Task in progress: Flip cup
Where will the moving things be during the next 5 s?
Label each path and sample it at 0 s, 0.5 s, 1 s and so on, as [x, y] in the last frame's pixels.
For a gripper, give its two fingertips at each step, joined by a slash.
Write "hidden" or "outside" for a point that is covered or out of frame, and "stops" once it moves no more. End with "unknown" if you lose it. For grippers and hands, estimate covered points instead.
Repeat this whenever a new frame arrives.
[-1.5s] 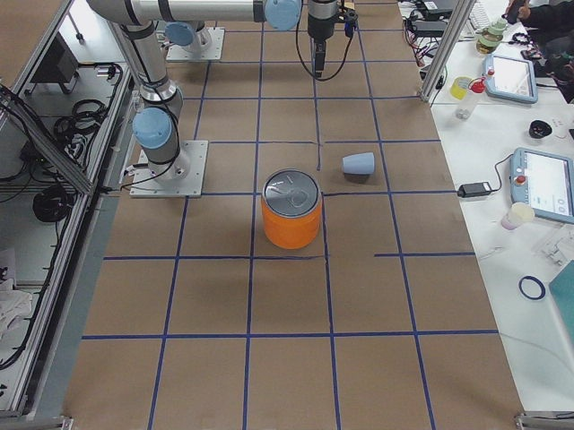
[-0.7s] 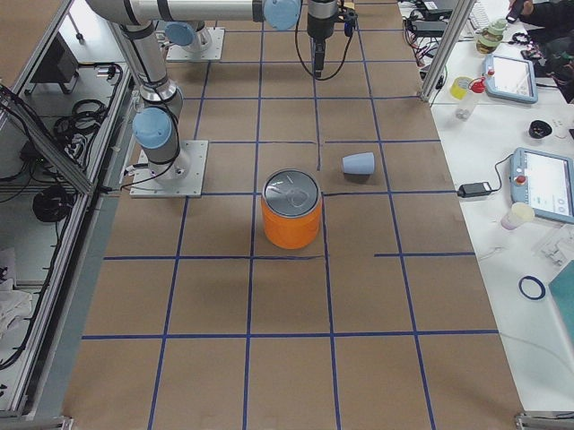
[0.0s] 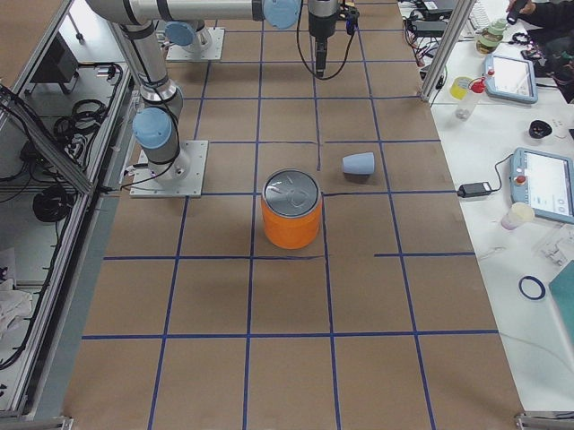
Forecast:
light blue cup: [359, 164] [359, 164] [359, 164] [359, 164] [359, 164] [359, 164] [359, 164] [359, 164] [361, 161] [364, 157] [363, 127]
robot's right gripper: [320, 58]/[319, 76] [322, 64]/[321, 83] [340, 90]/[339, 109] [351, 113]/[351, 133] [348, 135]/[349, 153] [348, 148]/[348, 165] [347, 152]/[347, 170] [348, 156]/[349, 173] [352, 156]/[352, 173] [356, 156]/[357, 170] [358, 132]/[363, 146]

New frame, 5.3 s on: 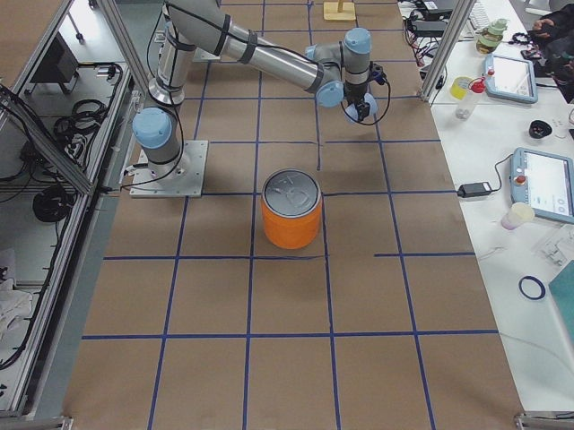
light blue cup: [361, 107] [352, 93] [343, 87] [335, 83] [327, 78] stops
robot's left gripper: outside outside outside outside outside outside outside outside outside/[315, 3] [316, 18]/[317, 21] [322, 40]/[322, 40]
robot's right gripper: [352, 111]/[361, 123] [341, 90]/[355, 97] [331, 87]/[348, 88] [324, 82]/[340, 81] [319, 81]/[335, 81] [315, 79]/[334, 80] [315, 70]/[335, 71] [322, 72]/[342, 75] [331, 88]/[346, 100] [323, 81]/[326, 98] [311, 70]/[310, 88]

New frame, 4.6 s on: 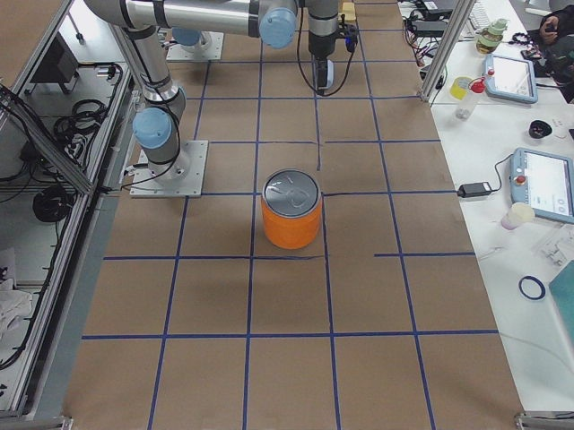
light blue cup: [326, 75] [326, 75] [326, 75] [326, 75] [326, 75] [326, 75] [326, 73] [326, 72] [326, 64] [326, 49] [326, 35]
robot's left gripper: [318, 22]/[318, 25] [323, 43]/[323, 42] [328, 54]/[328, 51] [328, 58]/[328, 55] [326, 63]/[327, 60] [326, 67]/[328, 62] [327, 68]/[329, 65] [329, 65]/[329, 64] [329, 56]/[330, 56] [328, 42]/[328, 42] [328, 31]/[328, 31]
robot's right gripper: [320, 77]/[322, 95] [310, 70]/[309, 87] [312, 69]/[311, 87] [315, 68]/[314, 86] [313, 65]/[313, 83] stops

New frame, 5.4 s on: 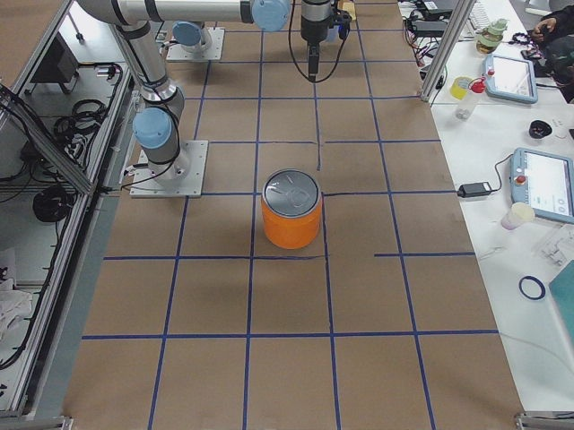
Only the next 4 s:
light blue cup: [329, 30] [334, 34] [338, 37] stops
robot's left gripper: [332, 29]/[332, 29] [339, 30]/[339, 30] [340, 34]/[340, 35] [341, 32]/[341, 36] [337, 14]/[338, 23] outside outside stops

